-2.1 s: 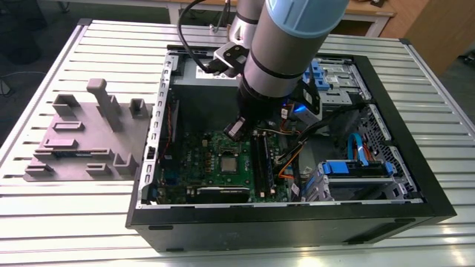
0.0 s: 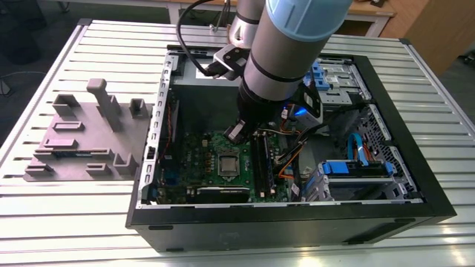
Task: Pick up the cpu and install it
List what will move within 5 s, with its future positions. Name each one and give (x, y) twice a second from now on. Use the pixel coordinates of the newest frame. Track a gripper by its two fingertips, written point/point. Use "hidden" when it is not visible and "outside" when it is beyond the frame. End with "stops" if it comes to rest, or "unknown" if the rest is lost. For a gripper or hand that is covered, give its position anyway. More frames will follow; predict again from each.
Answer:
gripper: (246, 141)/(246, 141) (246, 141)/(246, 141) (246, 141)/(246, 142) (251, 142)/(251, 142) (254, 140)/(254, 141) (256, 138)/(256, 138) (256, 135)/(256, 135) (253, 134)/(252, 134) (250, 134)/(250, 134) stops

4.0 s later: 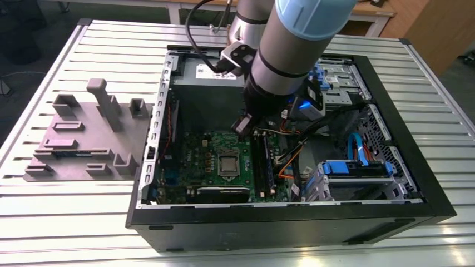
gripper: (250, 134)/(250, 134) (249, 135)/(249, 136) (249, 137)/(249, 137) (249, 138)/(248, 138) (249, 139)/(248, 139) (249, 140)/(248, 140) (249, 142)/(249, 142) (249, 145)/(248, 145) stops

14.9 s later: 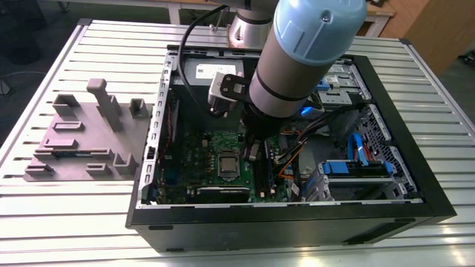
thin CPU socket lever: (240, 150) (240, 151) (240, 152) (240, 153) (240, 154) (240, 155) (240, 157) (240, 158) stops
gripper: (249, 151)/(249, 152) (249, 153)/(249, 153) (248, 155)/(248, 155) (247, 156)/(247, 157) (247, 158)/(247, 158) (247, 162)/(247, 163) (247, 165)/(247, 165) (246, 166)/(246, 167) (246, 169)/(246, 169) stops

